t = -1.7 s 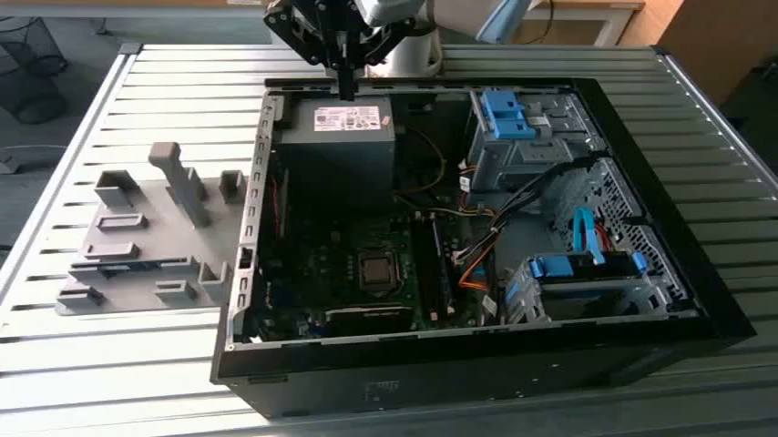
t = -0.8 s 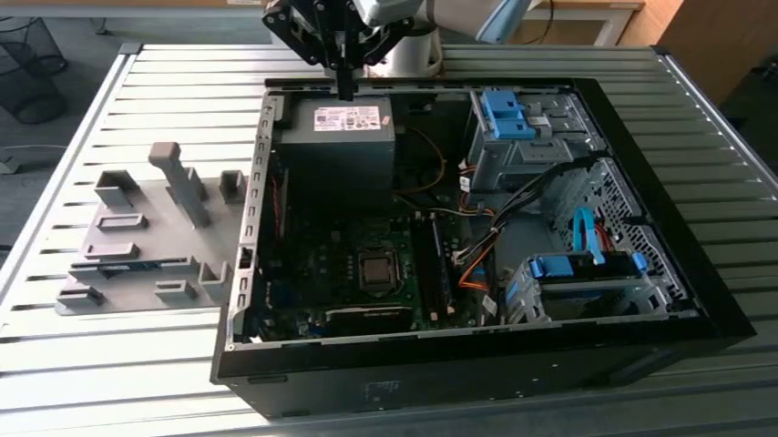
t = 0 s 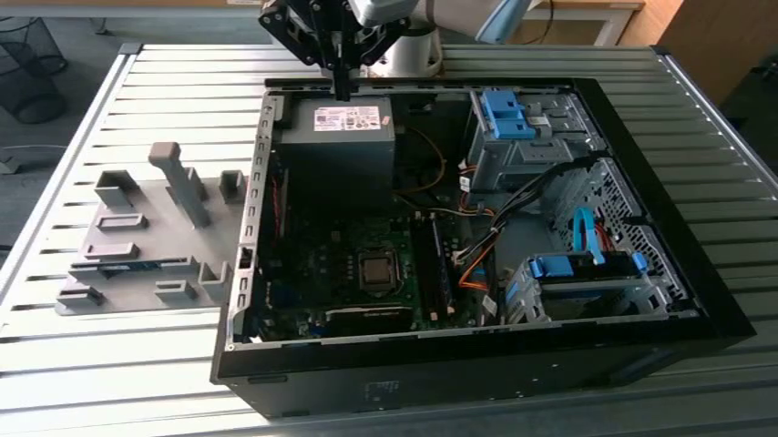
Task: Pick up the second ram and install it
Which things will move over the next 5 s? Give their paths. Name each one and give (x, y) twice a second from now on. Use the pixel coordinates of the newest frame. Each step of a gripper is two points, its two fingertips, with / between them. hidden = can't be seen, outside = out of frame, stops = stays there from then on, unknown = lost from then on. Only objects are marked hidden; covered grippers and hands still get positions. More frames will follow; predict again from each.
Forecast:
gripper: (344, 100)/(344, 100) (341, 100)/(341, 100) (339, 101)/(339, 101) (337, 101)/(337, 101) (335, 101)/(335, 101) (333, 101)/(333, 101) (331, 101)/(331, 101) (329, 102)/(329, 102) stops

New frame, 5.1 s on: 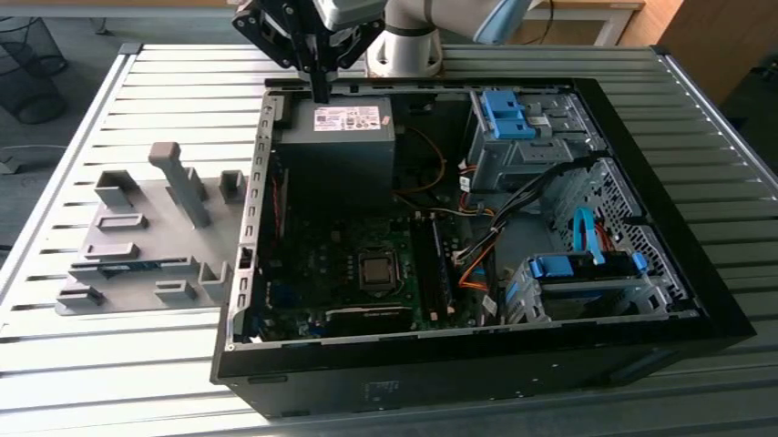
gripper: (323, 103)/(323, 103) (321, 103)/(321, 103) (318, 103)/(318, 103) (316, 104)/(316, 104) (314, 104)/(313, 104) (311, 104)/(311, 104) (309, 105)/(309, 105) (306, 105)/(305, 105) (303, 105)/(302, 105) (299, 106)/(299, 106) (296, 106)/(296, 106)

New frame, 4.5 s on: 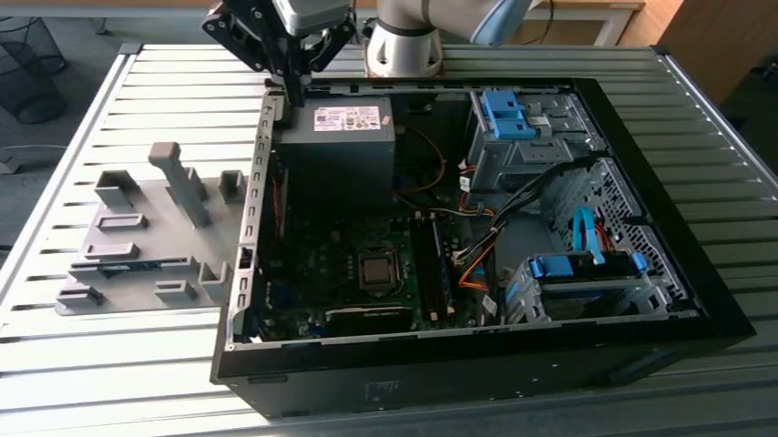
gripper: (299, 106)/(299, 106) (296, 106)/(296, 106) (294, 107)/(294, 107) (291, 107)/(291, 107) (288, 108)/(288, 108) (286, 108)/(285, 108) (283, 109)/(283, 109) (281, 109)/(281, 109) (279, 109)/(279, 109) stops

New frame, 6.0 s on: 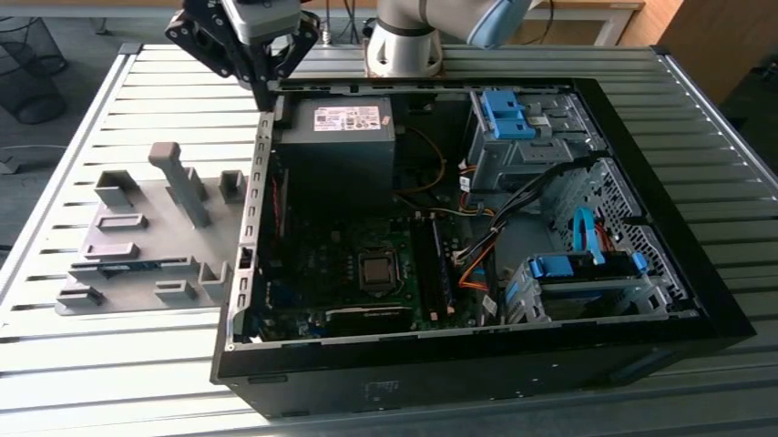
gripper: (269, 111)/(269, 111) (267, 111)/(267, 111) (265, 112)/(264, 112) (262, 112)/(262, 112) (260, 112)/(259, 112) (257, 113)/(257, 113) (255, 113)/(255, 113) (253, 113)/(253, 113) stops

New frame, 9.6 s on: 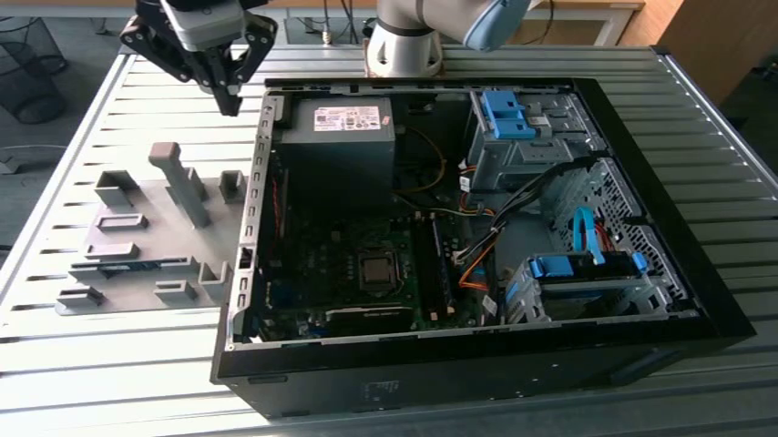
gripper: (233, 115)/(233, 115) (232, 115)/(232, 115) (231, 115)/(231, 115) (230, 115)/(229, 115) (228, 116)/(228, 116) (227, 116)/(227, 116) (226, 116)/(226, 116) (221, 116)/(221, 116) (214, 119)/(214, 119) (206, 126)/(206, 126) (197, 131)/(197, 131)

